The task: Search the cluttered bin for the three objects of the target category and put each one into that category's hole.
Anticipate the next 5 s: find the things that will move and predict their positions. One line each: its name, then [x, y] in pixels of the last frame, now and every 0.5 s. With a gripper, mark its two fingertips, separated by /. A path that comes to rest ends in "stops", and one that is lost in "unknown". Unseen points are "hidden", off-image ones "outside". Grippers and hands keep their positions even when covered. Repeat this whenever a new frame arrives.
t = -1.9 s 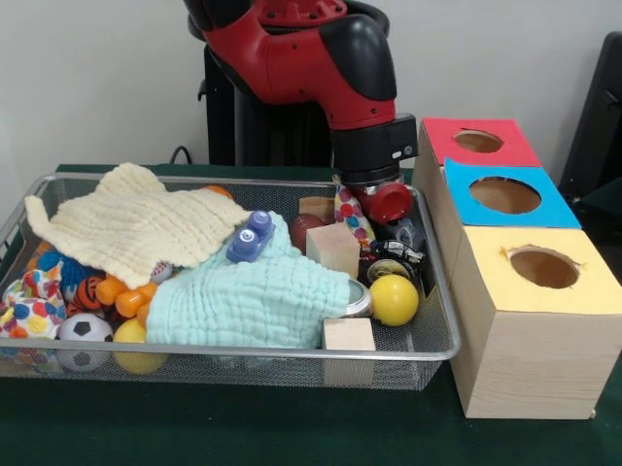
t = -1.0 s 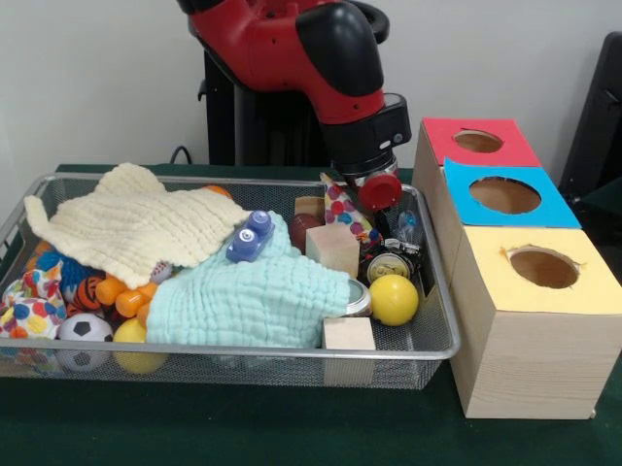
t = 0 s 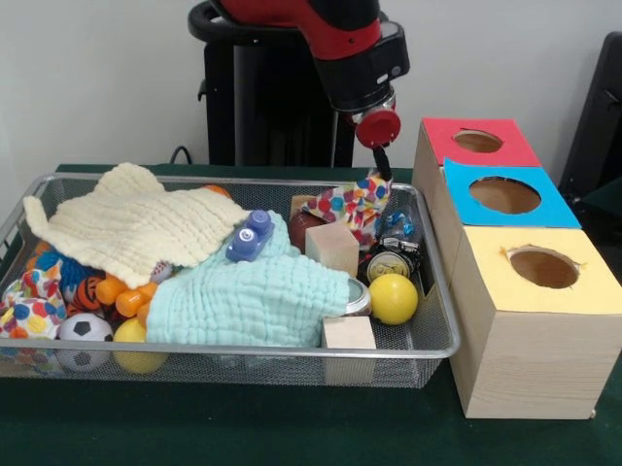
polka-dot cloth: [356, 206] [327, 147] [277, 105] [211, 104] [176, 131] [164, 159] [165, 165] [167, 166] [178, 165] [185, 164] [184, 164]
gripper: [384, 171]/[384, 171] [380, 119]/[380, 119] [320, 62]/[320, 62] [252, 66]/[252, 66] [223, 104]/[223, 104] [210, 132]/[210, 132] [217, 149]/[207, 130] [213, 151]/[203, 132] [218, 154]/[207, 135] [211, 161]/[199, 142] [214, 167]/[203, 148]

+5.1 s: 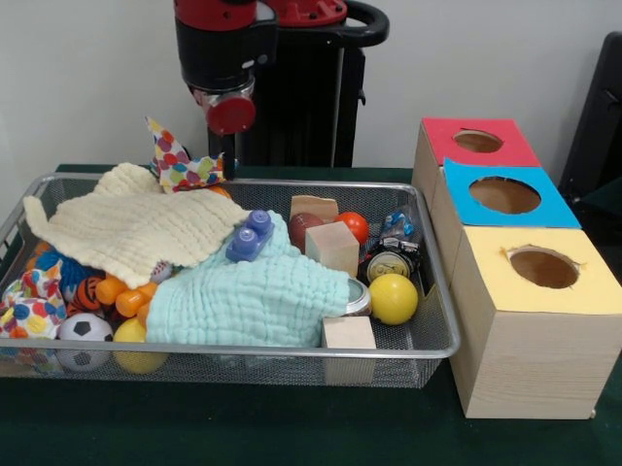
gripper: [222, 169]/[211, 150] [287, 197]/[273, 178] [320, 229]/[305, 211] [311, 226]/[292, 209] [318, 208]/[297, 193] [321, 193]/[298, 180] [319, 192]/[295, 180] [326, 193]/[302, 180] [330, 194]/[305, 182] [334, 197]/[309, 184] [376, 222]/[350, 209]

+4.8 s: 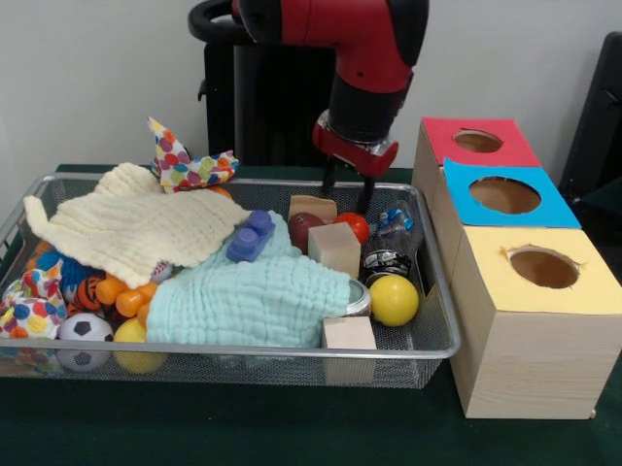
crushed plastic bottle: [395, 228] [400, 231] [403, 234] [407, 235] [409, 235] [403, 237] [402, 239] [402, 239] [400, 240] [385, 250] [373, 261]
red ball: [351, 229] [357, 236] [361, 238] [363, 239] [364, 234] [363, 232] [362, 231] [362, 231] [361, 231] [355, 230] [364, 231]
yellow ball: [393, 299] [393, 301] [394, 303] [395, 305] [395, 306] [395, 306] [395, 306] [395, 306] [395, 306] [396, 320] [398, 337]
crushed black can: [387, 269] [386, 269] [388, 272] [390, 274] [389, 275] [388, 275] [388, 275] [388, 275] [388, 276] [390, 286] [392, 296]
gripper: [341, 202]/[315, 188] [374, 230]/[349, 216] [370, 243]/[345, 229] [379, 237]/[355, 223] [395, 211]/[370, 198] [401, 202]/[375, 190] [412, 209]/[386, 197] [411, 208]/[386, 196] [411, 209]/[386, 195] [394, 220]/[371, 206] [357, 245]/[336, 230]

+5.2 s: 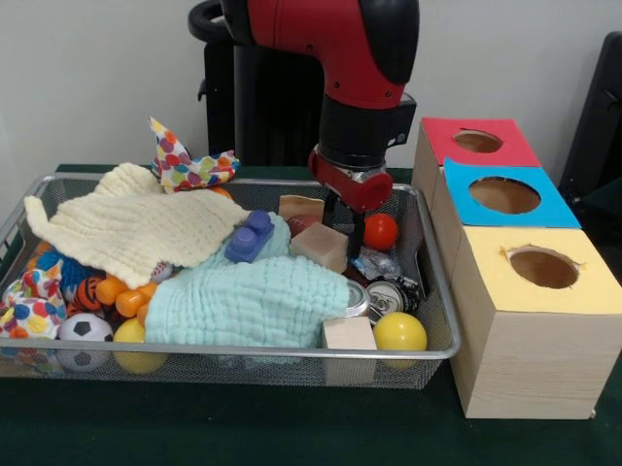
crushed plastic bottle: [373, 263] [373, 261] [375, 261] [376, 261] [380, 261] [385, 263] [391, 258] [393, 256] [401, 255] [396, 252] [392, 251]
red ball: [379, 232] [383, 232] [384, 232] [384, 232] [385, 229] [387, 225] [392, 215] [393, 212] [391, 213] [380, 221] [374, 226]
gripper: [343, 250]/[323, 233] [333, 254]/[314, 238] [341, 260]/[323, 244] [361, 264]/[342, 247] [354, 273]/[337, 256] [351, 280]/[335, 264] [363, 273]/[347, 257] [364, 273]/[349, 257] [381, 274]/[367, 258] [390, 279]/[382, 262] [391, 279]/[387, 262]

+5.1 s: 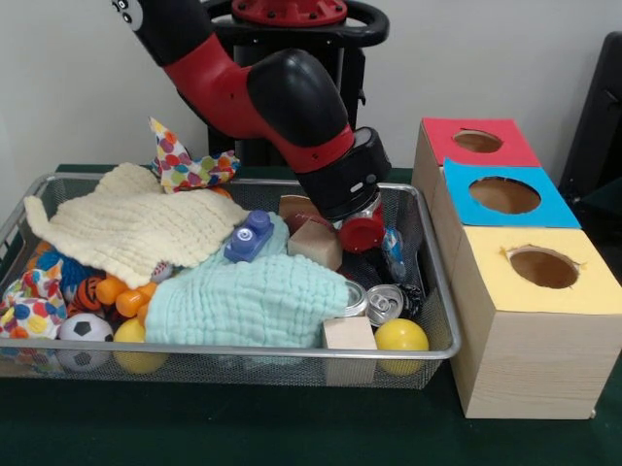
crushed plastic bottle: [392, 250] [394, 248] [400, 239] [401, 224] [401, 207] [403, 185] [411, 163] [412, 153] [413, 123] [414, 98] [426, 97]
gripper: [392, 279]/[388, 262] [396, 277]/[393, 260] [406, 261]/[403, 243] [410, 248]/[407, 230] [413, 231]/[409, 213] [416, 205]/[411, 187] [426, 182]/[418, 164] [428, 177]/[420, 160] [431, 144]/[422, 128] [427, 113]/[416, 98] [442, 113]/[431, 98]

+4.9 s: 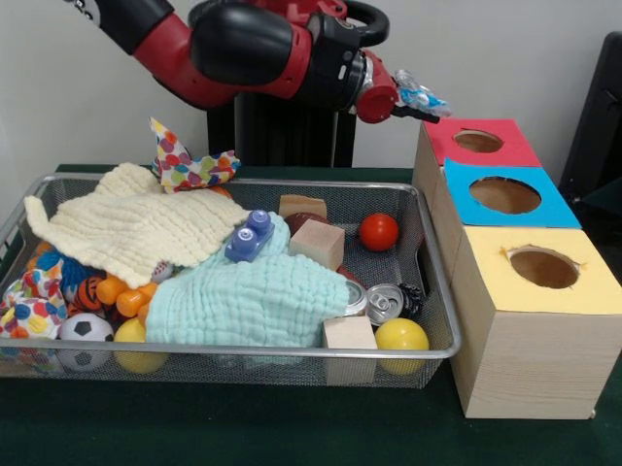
crushed plastic bottle: [421, 96] [446, 103] [456, 110] [451, 118] [450, 119] [445, 124] [434, 138] [445, 140] [460, 140] stops
gripper: [437, 112]/[426, 97] [462, 117]/[449, 102] [469, 124]/[457, 109] [461, 135]/[448, 120] [461, 136]/[448, 121] [458, 139]/[449, 122] [451, 153]/[446, 136] [461, 156]/[455, 139] [474, 156]/[467, 139] stops

